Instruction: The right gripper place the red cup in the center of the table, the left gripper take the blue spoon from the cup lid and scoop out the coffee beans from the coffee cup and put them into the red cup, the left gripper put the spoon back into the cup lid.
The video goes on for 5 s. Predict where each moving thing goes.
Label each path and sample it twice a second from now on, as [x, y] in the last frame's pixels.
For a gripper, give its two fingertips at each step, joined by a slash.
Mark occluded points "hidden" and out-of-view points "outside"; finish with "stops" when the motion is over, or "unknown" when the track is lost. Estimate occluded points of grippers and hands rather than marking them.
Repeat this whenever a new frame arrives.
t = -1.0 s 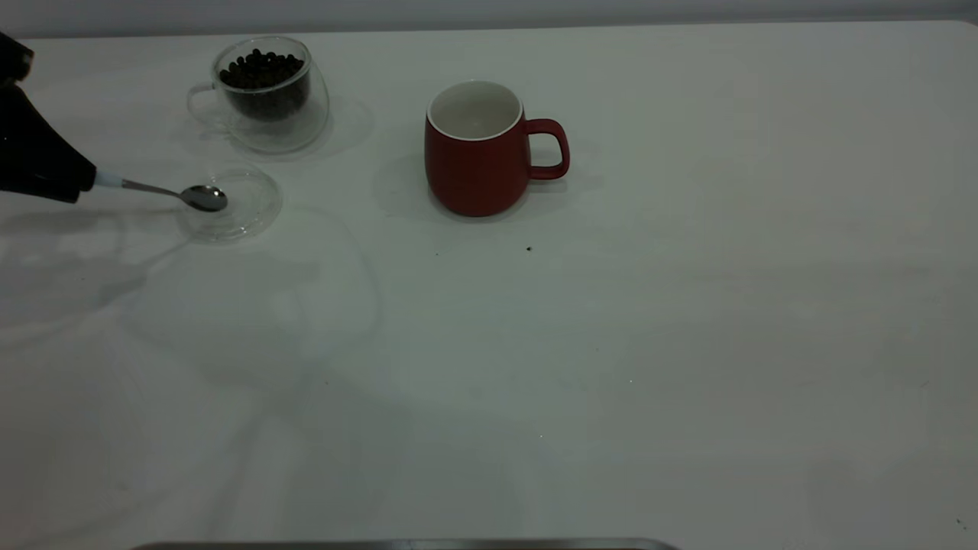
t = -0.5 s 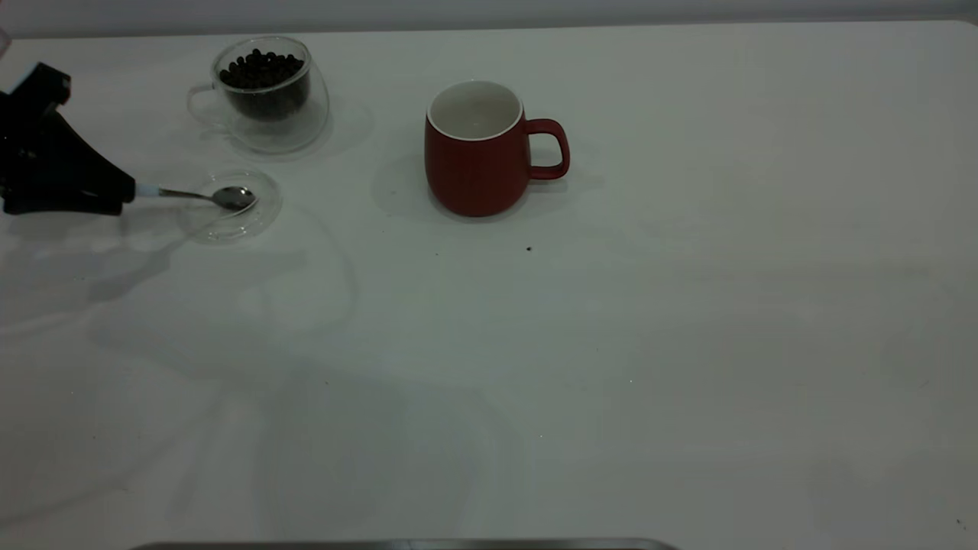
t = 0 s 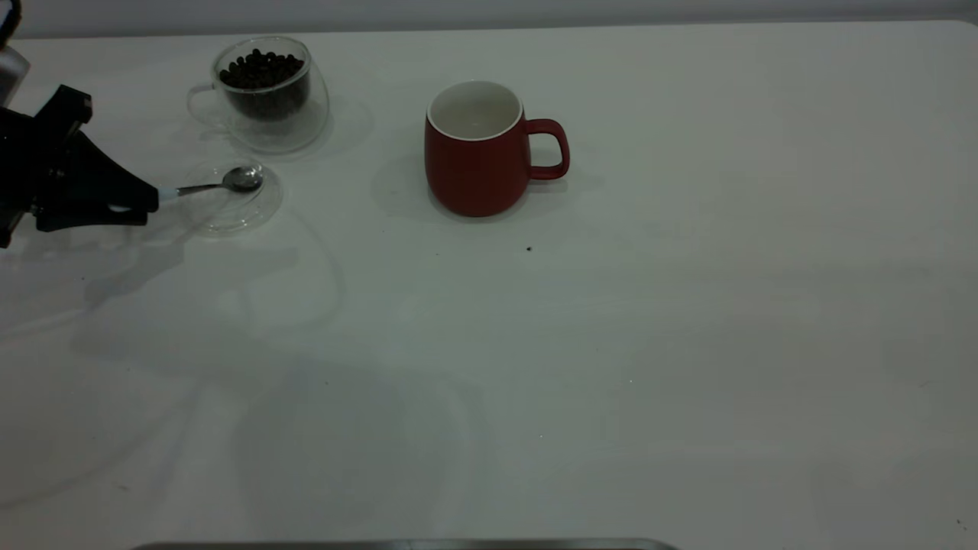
spoon with light blue handle: [190, 189] [192, 193] [212, 205] stops
robot's left gripper: [146, 215]/[153, 206] [142, 220]/[154, 206] [134, 239]/[157, 212] outside outside outside outside outside outside outside outside

